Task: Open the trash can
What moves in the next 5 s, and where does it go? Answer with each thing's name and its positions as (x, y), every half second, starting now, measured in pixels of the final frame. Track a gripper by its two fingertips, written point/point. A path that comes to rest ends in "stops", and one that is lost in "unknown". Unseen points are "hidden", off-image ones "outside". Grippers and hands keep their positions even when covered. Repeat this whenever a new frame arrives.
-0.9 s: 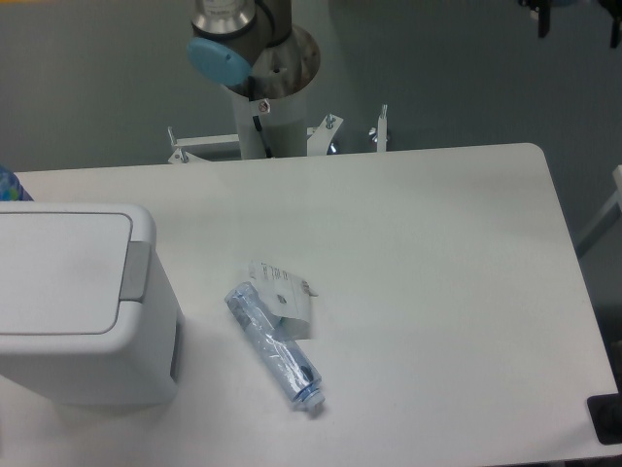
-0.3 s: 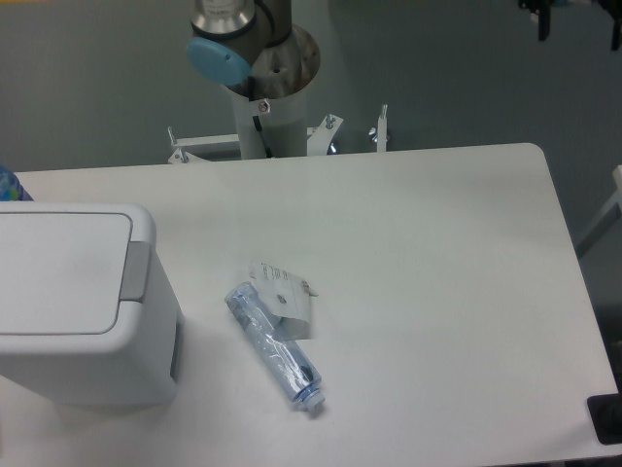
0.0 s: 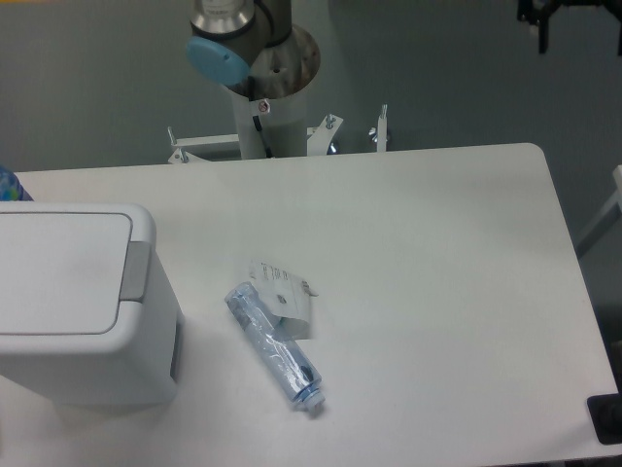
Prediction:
gripper: outside/(548, 47) outside/(546, 81) (547, 125)/(473, 139) (407, 202)/(336, 206) (327, 219)/(257, 217) (267, 238)/(195, 233) (238, 260)/(164, 252) (223, 272)/(149, 263) (215, 276)/(142, 267) stops

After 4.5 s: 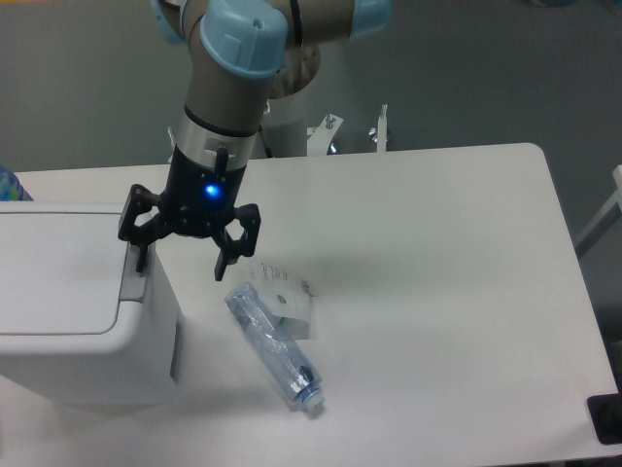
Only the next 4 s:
gripper: (215, 276)/(142, 267) (216, 278)/(143, 270) (214, 279)/(142, 270) (215, 280)/(142, 271) (214, 279)/(139, 270) (297, 267)/(216, 265) (449, 201)/(369, 213) (507, 166)/(431, 179) (533, 147)/(459, 152)

